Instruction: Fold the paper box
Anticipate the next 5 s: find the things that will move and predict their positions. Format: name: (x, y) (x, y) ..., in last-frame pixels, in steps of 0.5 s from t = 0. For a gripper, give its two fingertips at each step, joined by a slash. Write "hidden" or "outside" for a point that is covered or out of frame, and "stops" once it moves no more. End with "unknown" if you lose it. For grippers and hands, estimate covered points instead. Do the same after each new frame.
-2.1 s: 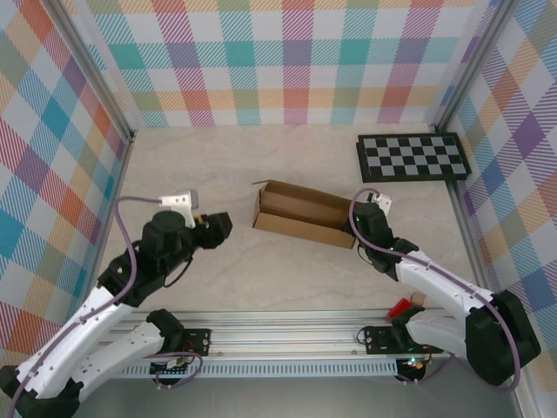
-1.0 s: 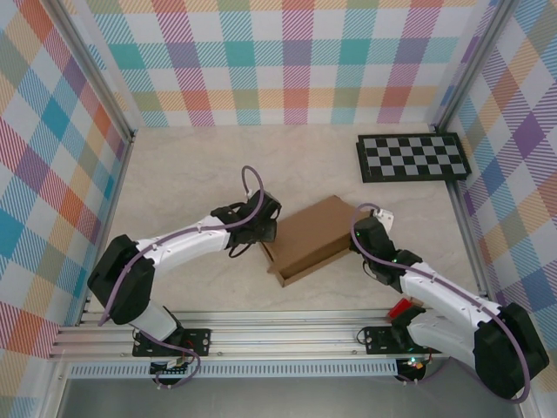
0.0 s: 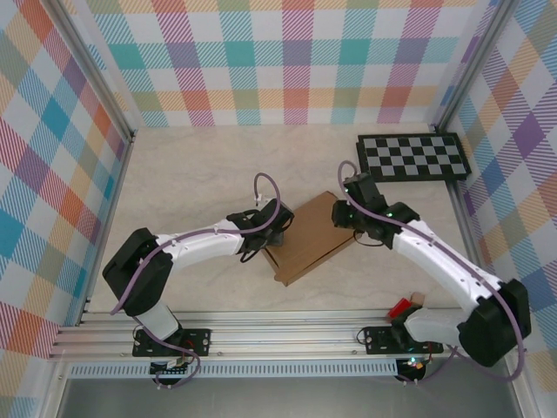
brown cardboard box: (312, 238) (311, 239) (311, 239) (311, 239) (311, 239) (311, 234) (311, 226) (311, 218) (311, 211) stops
robot's left gripper: (265, 229)/(274, 230) (265, 231)/(275, 232) (268, 206)/(283, 208) (274, 210)/(292, 218) (273, 206)/(298, 220) (275, 209)/(296, 222) (277, 206)/(297, 214) (279, 211)/(298, 216) (264, 209)/(284, 210) (259, 206)/(278, 207) (275, 201)/(292, 202)
robot's right gripper: (337, 211)/(342, 212) (336, 236)/(341, 236) (339, 223)/(351, 224) (348, 253)/(365, 257) (331, 254)/(351, 268) (319, 229)/(336, 246) (310, 193)/(327, 208) (301, 182)/(325, 197) (276, 169)/(304, 180) (328, 173)/(361, 181) (334, 214)/(352, 227)

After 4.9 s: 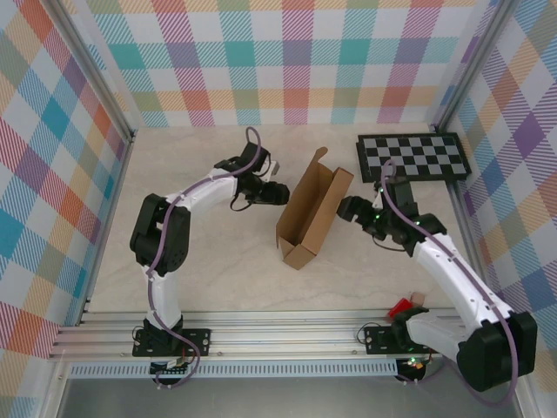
brown cardboard box: (311, 211) (306, 210) (301, 209) (298, 209) (298, 209) (298, 208) (300, 216) (301, 224) (301, 228) stops
robot's left gripper: (268, 200)/(286, 201) (283, 204)/(300, 207) (283, 195)/(300, 198) (276, 178)/(293, 180) (279, 180)/(295, 181) (287, 186)/(302, 188) (290, 189)/(305, 194) (284, 205)/(297, 209) (258, 208)/(277, 210) (240, 248)/(269, 245) (244, 253)/(273, 250)
robot's right gripper: (341, 209)/(362, 221) (320, 199)/(332, 211) (299, 207)/(313, 217) (288, 190)/(306, 198) (292, 195)/(311, 200) (285, 198)/(302, 201) (281, 214)/(300, 210) (296, 229)/(316, 225) (324, 229)/(349, 227) (331, 226)/(359, 224) (327, 237)/(353, 238)

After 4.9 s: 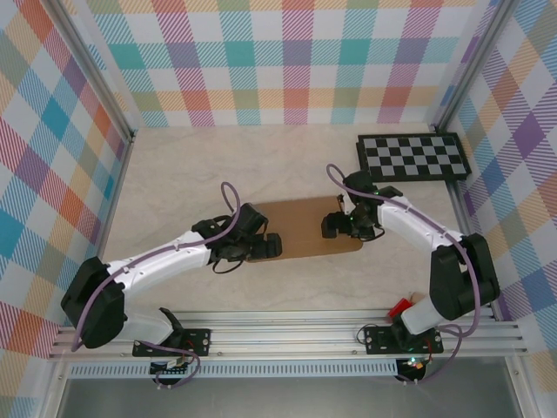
brown cardboard box: (299, 229) (303, 233) (305, 235) (302, 239) (300, 240) stops
robot's left gripper: (247, 252)/(276, 248) (244, 250)/(273, 251) (247, 248)/(278, 254) (247, 257)/(275, 262) (248, 261)/(275, 265) (248, 262)/(275, 265) (248, 264)/(273, 267) stops
robot's right gripper: (327, 234)/(352, 235) (331, 244)/(358, 244) (333, 246)/(362, 247) (335, 254)/(364, 256) (336, 255)/(363, 256) (335, 246)/(362, 246) (334, 258)/(358, 261) (330, 259)/(350, 263) stops

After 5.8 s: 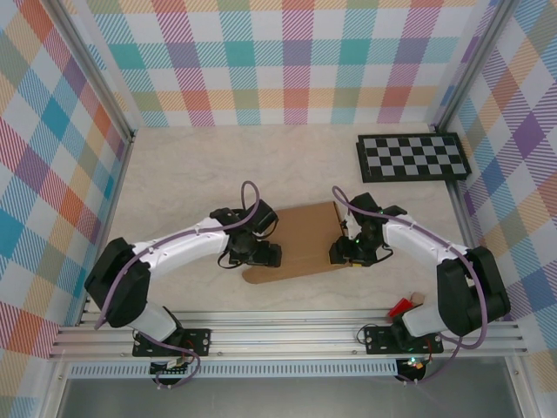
brown cardboard box: (297, 241) (296, 241) (296, 241) (296, 240) (300, 235) (305, 226) (305, 222) (303, 222) stops
robot's left gripper: (247, 260)/(273, 263) (242, 270)/(268, 272) (254, 272)/(275, 271) (257, 273)/(271, 270) (258, 267)/(276, 263) (261, 248)/(277, 245) (265, 251)/(283, 244) (262, 250)/(279, 246) (264, 251)/(279, 249) (267, 253)/(279, 252) (263, 255)/(286, 255)
robot's right gripper: (334, 262)/(349, 264) (332, 257)/(347, 259) (333, 256)/(347, 258) (334, 256)/(348, 258) (334, 254)/(348, 257) (337, 244)/(350, 249) (338, 241)/(352, 245) stops

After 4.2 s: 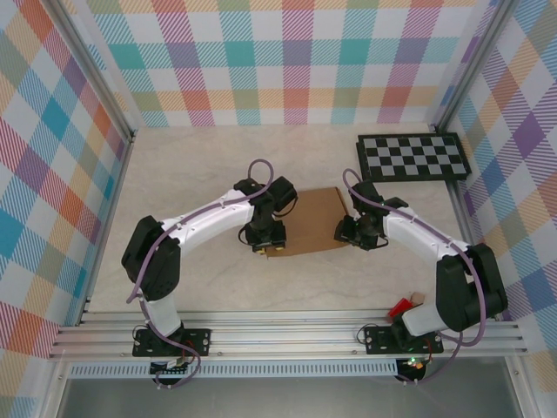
robot's left gripper: (266, 251)/(278, 249) (265, 255)/(283, 254) (260, 254)/(283, 255) (247, 260)/(273, 260) (270, 259)/(292, 260) (254, 250)/(278, 252) (258, 258)/(278, 259) (252, 252)/(275, 254) (257, 256)/(277, 258) (250, 252)/(273, 255) (254, 254)/(275, 256)

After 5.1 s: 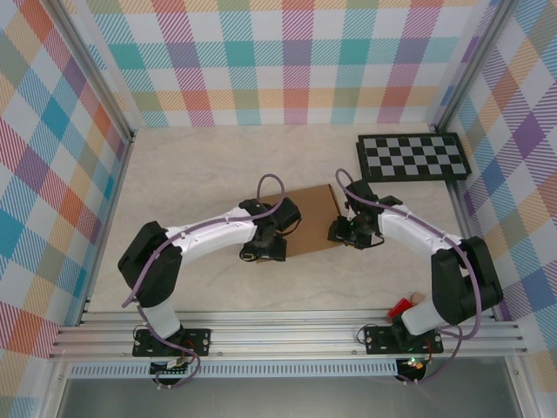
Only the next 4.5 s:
robot's left gripper: (255, 254)/(276, 256) (268, 252)/(279, 252) (247, 239)/(268, 238) (238, 245)/(261, 247) (240, 245)/(261, 249) (255, 190)/(277, 197) (261, 200)/(280, 209) (255, 180)/(276, 188) (260, 189)/(279, 195) (261, 192)/(281, 197)
robot's right gripper: (332, 240)/(345, 243) (330, 239)/(343, 243) (332, 233)/(347, 236) (327, 231)/(341, 231) (324, 230)/(339, 226) (315, 202)/(324, 188) (309, 239)/(309, 223) (301, 241)/(299, 224) (296, 242)/(293, 225) (295, 244)/(291, 227)

